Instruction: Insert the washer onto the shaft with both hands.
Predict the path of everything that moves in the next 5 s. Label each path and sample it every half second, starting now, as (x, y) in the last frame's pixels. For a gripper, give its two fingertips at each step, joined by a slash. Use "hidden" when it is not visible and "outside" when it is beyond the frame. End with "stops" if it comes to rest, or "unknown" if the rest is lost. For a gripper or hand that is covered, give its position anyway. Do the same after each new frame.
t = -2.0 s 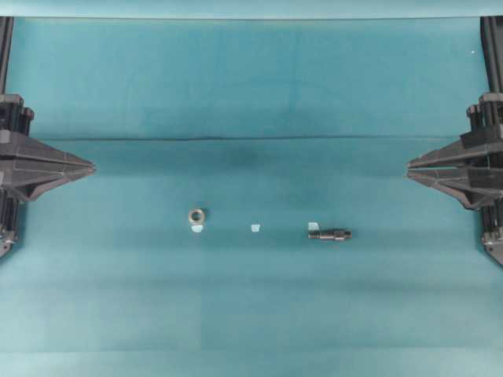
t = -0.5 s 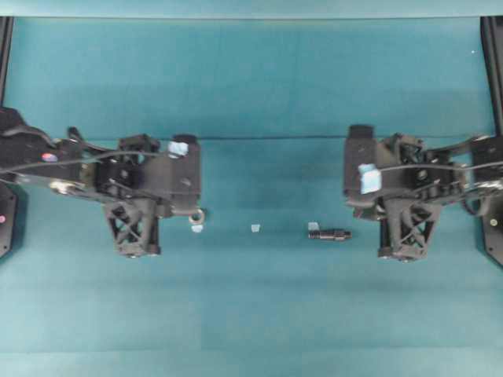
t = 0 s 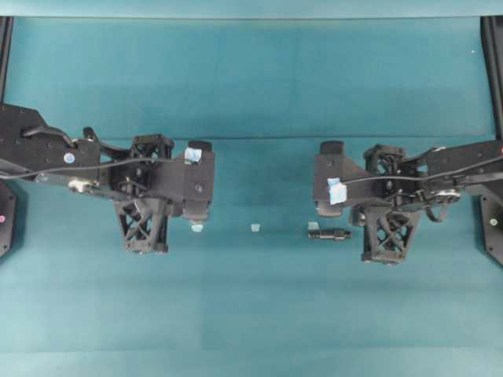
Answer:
robot's left gripper: (189, 208)/(189, 209) (190, 183)/(188, 226) (196, 187)/(193, 234) (202, 192)/(199, 237) (202, 193)/(200, 237) (204, 193)/(202, 237) (205, 193)/(203, 237) (205, 194)/(203, 237) (205, 194)/(203, 237) (203, 209)/(202, 225) (202, 209)/(201, 225)
robot's right gripper: (351, 219)/(351, 218) (341, 243)/(342, 194) (334, 246)/(335, 195) (335, 249)/(336, 199) (340, 253)/(340, 204) (339, 254)/(339, 205) (337, 253)/(337, 206) (336, 252)/(336, 207) (336, 252)/(336, 207) (334, 235)/(334, 223) (335, 234)/(335, 229)

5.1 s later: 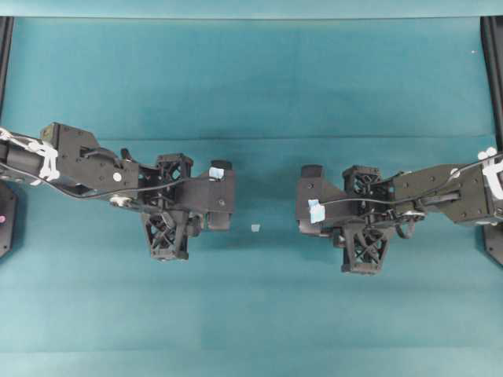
small metal washer: (197, 217) (197, 217) (197, 217) (197, 217) hidden (210, 207) (218, 206) (229, 204) (241, 210) (252, 217) (260, 224)
dark metal shaft: (329, 232) (329, 232) (329, 232) (329, 232) (333, 230) (325, 226) (315, 225) (305, 225) (300, 225) (298, 235) (297, 238)
robot's left gripper: (201, 209)/(201, 225) (201, 209)/(200, 225) (201, 209)/(200, 225) (200, 209)/(199, 225) (203, 202)/(203, 219) (214, 199)/(214, 216) (224, 192)/(227, 209) (232, 192)/(234, 209) (243, 200)/(245, 216) (253, 208)/(255, 224) (262, 217)/(264, 233)
robot's right gripper: (335, 234)/(335, 229) (336, 234)/(336, 229) (335, 234)/(335, 229) (335, 234)/(335, 229) (338, 232)/(338, 227) (328, 227)/(328, 222) (321, 226)/(321, 221) (308, 228)/(309, 223) (302, 228)/(303, 223) (302, 240)/(302, 236) (300, 242)/(300, 237)

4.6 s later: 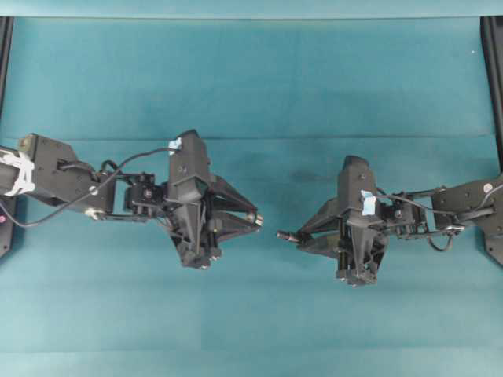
small metal washer: (255, 218) (262, 225) (266, 229) (269, 230) (272, 233) (276, 235) (279, 235) (283, 236) stops
dark metal shaft: (298, 238) (296, 237) (294, 237) (292, 237) (291, 237) (290, 237) (290, 237) stops
robot's left gripper: (256, 209)/(258, 225) (263, 217)/(265, 233) (269, 218)/(271, 234) (269, 220)/(272, 236) (275, 222)/(277, 239) (277, 226)/(279, 242) (282, 226)/(284, 243) (287, 229)/(289, 245) (288, 229)/(290, 246) (287, 217)/(292, 253) (275, 200)/(282, 247)
robot's right gripper: (302, 242)/(302, 237) (300, 242)/(300, 237) (298, 242)/(299, 237) (296, 242)/(296, 237) (296, 241)/(296, 236) (294, 241)/(294, 236) (292, 241)/(292, 236) stops

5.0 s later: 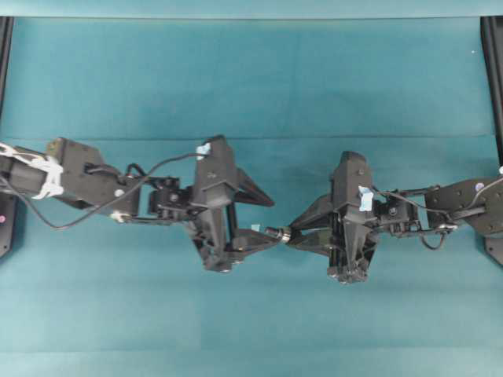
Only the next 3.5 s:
robot's left gripper: (274, 199)/(281, 246) (250, 199)/(256, 246) (224, 192)/(229, 239) stops

